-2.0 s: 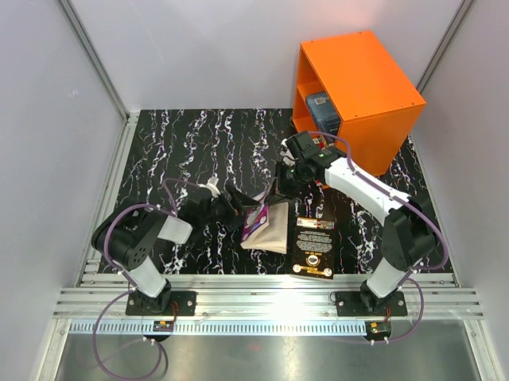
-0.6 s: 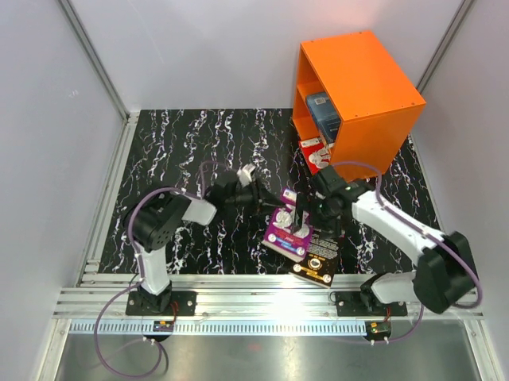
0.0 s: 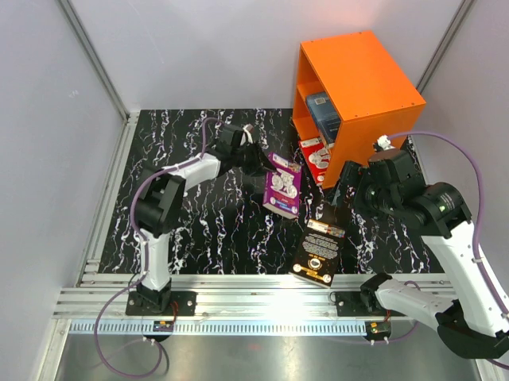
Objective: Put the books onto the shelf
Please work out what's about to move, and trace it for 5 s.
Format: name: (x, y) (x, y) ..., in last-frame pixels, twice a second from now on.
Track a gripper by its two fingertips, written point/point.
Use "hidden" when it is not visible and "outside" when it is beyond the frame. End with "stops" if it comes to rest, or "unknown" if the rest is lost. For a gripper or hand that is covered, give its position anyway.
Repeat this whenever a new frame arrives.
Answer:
purple book: (283, 186) (303, 141) (319, 154) stops
robot's left gripper: (274, 172)/(277, 170) (292, 127)/(294, 125) (305, 147)/(307, 144) (310, 148)/(312, 145) (306, 157)/(321, 146) (296, 147)/(318, 141) (298, 155)/(298, 155) (304, 161)/(304, 161) (309, 163)/(309, 163) (296, 166)/(303, 164) (268, 204)/(290, 204)
robot's right gripper: (327, 199)/(356, 209) (332, 195)/(362, 209) (330, 193)/(359, 208) (330, 193)/(359, 208) (331, 195)/(360, 210) (331, 200)/(360, 215) (334, 203)/(361, 219) (335, 203)/(362, 219) (334, 201)/(361, 218) (333, 202)/(361, 218) (330, 256)/(358, 268)

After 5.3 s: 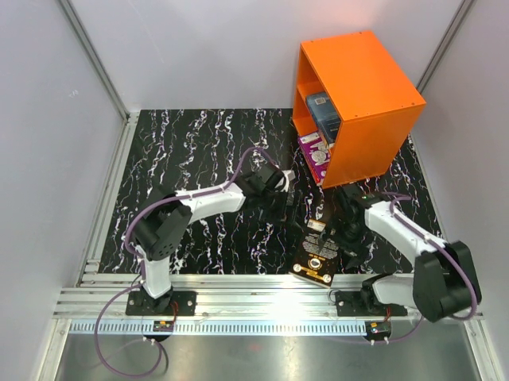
black book: (319, 252) (311, 244) (312, 238) (315, 229) (314, 216) (310, 210) (306, 203) (302, 196) (289, 166) (295, 145) (309, 133)
robot's left gripper: (283, 224)/(304, 226) (288, 233)/(309, 234) (290, 236)/(309, 235) (297, 243)/(313, 236) (302, 237)/(313, 227) (300, 234)/(306, 221) (300, 230)/(301, 228) (296, 206)/(297, 205) (269, 173)/(271, 172) (283, 150)/(284, 148) (292, 140)/(294, 138)
robot's right gripper: (320, 251)/(345, 267) (318, 248)/(331, 257) (324, 250)/(324, 250) (324, 231)/(324, 231) (317, 200)/(317, 200) (314, 203)/(314, 203) (318, 230)/(318, 230) (318, 213)/(342, 230) (335, 211)/(362, 227) (339, 206)/(367, 222) (339, 207)/(368, 222)

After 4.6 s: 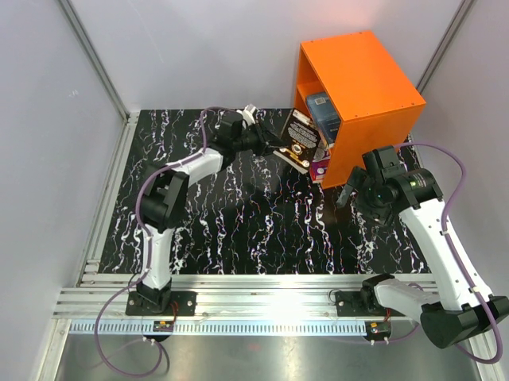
black book: (299, 141) (312, 130) (318, 144) (320, 152) stops
robot's left gripper: (286, 146)/(287, 145) (303, 137)/(305, 135) (315, 156)/(317, 154) (312, 170)/(321, 162) (312, 174)/(329, 165) (292, 175)/(292, 175) (302, 161)/(302, 161) (304, 162)/(304, 162) (309, 159)/(309, 159) (264, 158)/(266, 157) (190, 185)/(217, 181)
robot's right gripper: (340, 206)/(368, 221) (339, 210)/(367, 225) (339, 214)/(367, 229) (338, 218)/(366, 233) (337, 219)/(364, 235) (337, 220)/(364, 236) (337, 219)/(364, 236) (337, 219)/(365, 235) (337, 220)/(365, 235) (334, 214)/(361, 229) (346, 200)/(370, 214)

